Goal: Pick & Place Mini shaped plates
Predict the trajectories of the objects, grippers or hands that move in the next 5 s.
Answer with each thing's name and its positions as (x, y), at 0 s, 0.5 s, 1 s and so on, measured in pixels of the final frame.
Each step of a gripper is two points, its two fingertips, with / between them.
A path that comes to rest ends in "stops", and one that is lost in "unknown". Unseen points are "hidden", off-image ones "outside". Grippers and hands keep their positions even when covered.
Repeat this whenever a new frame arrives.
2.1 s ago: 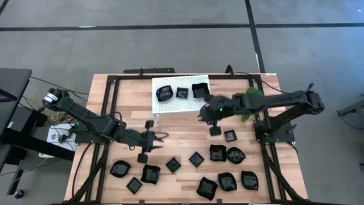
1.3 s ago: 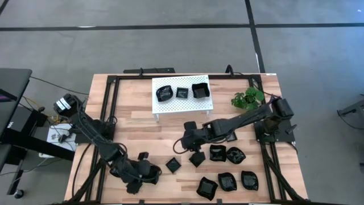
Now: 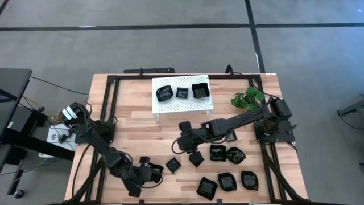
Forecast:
black wavy square dish: (153, 173) (162, 164) (168, 154) (171, 149) (173, 148) (175, 147) (190, 115) (206, 86) (203, 86) (201, 89) (201, 89)
robot's left gripper: (152, 181)/(152, 181) (159, 171)/(159, 171) (165, 160)/(165, 160) (167, 155)/(167, 155) (168, 155)/(168, 155) (170, 148)/(168, 153) (166, 138)/(166, 142) (165, 133)/(165, 138) (166, 129)/(166, 134) stops
robot's right gripper: (180, 149)/(178, 143) (179, 164)/(174, 157) (179, 159)/(176, 154) (179, 155)/(177, 153) (178, 153)/(178, 153) (180, 152)/(180, 152) (191, 127)/(191, 127) (206, 93)/(206, 93) (202, 93)/(202, 93) (202, 96)/(202, 96) (203, 96)/(203, 94)

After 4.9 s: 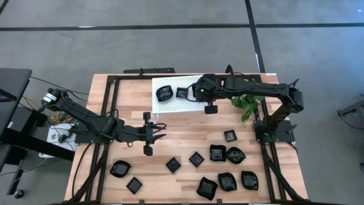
robot's right gripper: (203, 95)/(203, 94) (201, 100)/(201, 97) (209, 132)/(209, 130) (215, 158)/(216, 155) (217, 161)/(217, 159) (217, 162)/(217, 159) (214, 165)/(214, 162) (212, 164)/(212, 161) (212, 162)/(213, 160) (212, 161)/(212, 160) (210, 157)/(210, 157)

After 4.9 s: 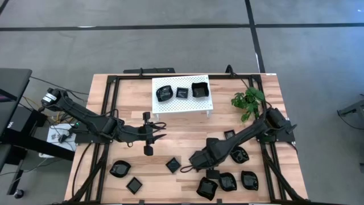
black wavy square dish: (220, 152) (213, 129) (207, 106) (201, 87) (200, 89) stops
robot's left gripper: (166, 129)/(166, 134) (166, 129)/(166, 134) (166, 129)/(166, 134) (166, 129)/(166, 134) (166, 129)/(166, 134) (166, 129)/(166, 134) (166, 129)/(166, 134) (166, 129)/(166, 134) (156, 131)/(156, 136) (148, 151)/(149, 155) (128, 174)/(130, 178)
robot's right gripper: (211, 160)/(211, 160) (205, 133)/(205, 133) (196, 103)/(196, 103) (197, 92)/(197, 92) (196, 94)/(196, 94) (196, 95)/(196, 95) (195, 96)/(196, 94) (198, 109)/(198, 107) (204, 129)/(204, 126) (192, 128)/(192, 125) (185, 133)/(185, 125)

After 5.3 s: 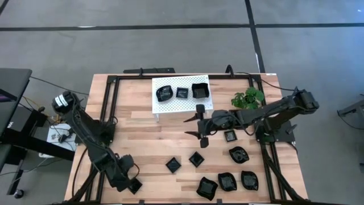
black leaf-shaped dish: (120, 169) (120, 169) (120, 168) (133, 147) (154, 112) (163, 94) (164, 91) stops
robot's left gripper: (124, 175)/(126, 179) (124, 173)/(125, 177) (124, 175)/(124, 175) (137, 153)/(137, 153) (157, 118)/(157, 118) (166, 99)/(166, 99) (165, 92)/(165, 92) (166, 91)/(167, 92) (167, 94)/(168, 94) (167, 93)/(169, 95) (164, 92)/(166, 94)
robot's right gripper: (185, 132)/(184, 123) (184, 126)/(183, 117) (184, 127)/(183, 117) (184, 127)/(184, 118) (191, 138)/(190, 129) (195, 141)/(195, 132) (195, 141)/(195, 132) (195, 141)/(195, 132) (195, 141)/(195, 133) (195, 141)/(195, 133) (194, 135)/(194, 127)

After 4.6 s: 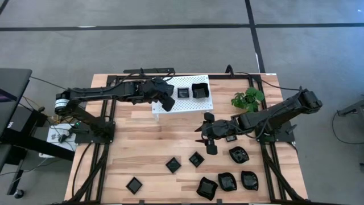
small black square dish: (173, 165) (173, 165) (173, 165) (173, 165) (173, 165) (173, 165) (173, 165) (174, 163) (174, 139) (178, 120) (181, 102)
robot's left gripper: (167, 93)/(169, 95) (165, 93)/(166, 95) (165, 114)/(165, 114) (149, 152)/(150, 154) (150, 150)/(150, 152) stops
robot's right gripper: (195, 141)/(195, 133) (194, 135)/(194, 127) (194, 134)/(194, 131) (190, 137)/(190, 137) (179, 164)/(178, 160) (177, 177)/(175, 171) (176, 172)/(174, 168) (176, 169)/(175, 169) (174, 143)/(174, 143) (178, 100)/(178, 100) (181, 94)/(181, 94)

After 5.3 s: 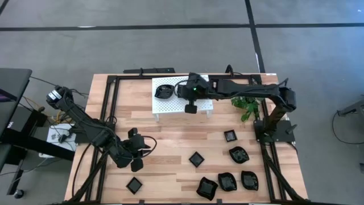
robot's left gripper: (151, 148)/(151, 150) (150, 148)/(151, 150) (150, 148)/(150, 150) (151, 148)/(151, 151) (151, 150)/(152, 153) (152, 160)/(152, 163) (142, 181)/(143, 183) (132, 181)/(133, 183) (127, 175)/(131, 180) (128, 175)/(131, 180) (131, 180)/(133, 183)
robot's right gripper: (181, 95)/(181, 95) (180, 99)/(180, 99) (183, 98)/(183, 97) (182, 96)/(182, 94) (179, 102)/(179, 100) (184, 130)/(183, 127) (176, 142)/(176, 139) (175, 140)/(174, 137) stops

